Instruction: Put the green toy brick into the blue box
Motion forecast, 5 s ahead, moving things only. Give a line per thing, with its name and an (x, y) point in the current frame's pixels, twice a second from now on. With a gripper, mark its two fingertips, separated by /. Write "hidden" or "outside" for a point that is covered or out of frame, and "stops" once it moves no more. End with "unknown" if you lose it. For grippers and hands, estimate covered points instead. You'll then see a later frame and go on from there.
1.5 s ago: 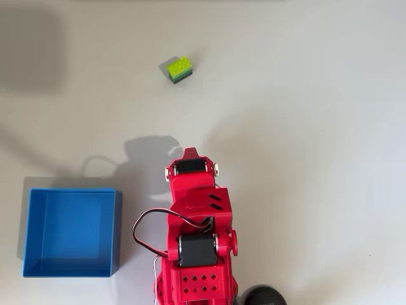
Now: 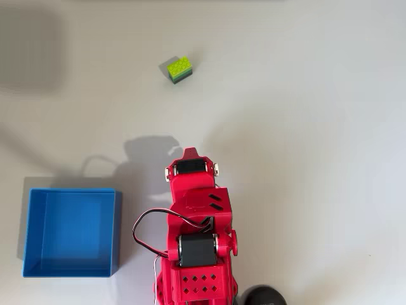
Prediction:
red robot gripper: (190, 149)/(190, 155) (189, 145)/(189, 152) (188, 142)/(188, 149) (187, 122)/(188, 132) (189, 93)/(193, 105) (189, 79)/(196, 98) (189, 65)/(200, 90) (184, 63)/(194, 86) (179, 62)/(189, 82) (179, 64)/(187, 80) (175, 67)/(182, 82)

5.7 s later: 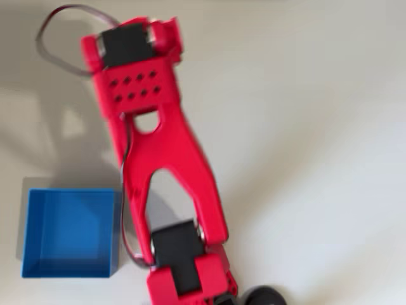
red robot gripper: (144, 95)/(151, 110) (104, 176)/(117, 185) (97, 202)/(111, 210) (89, 228)/(105, 235) (82, 230)/(105, 240) (76, 222)/(104, 234) (80, 195)/(105, 208) (125, 136)/(136, 149) (178, 108)/(183, 120) (198, 117)/(199, 127) (194, 151)/(195, 158)

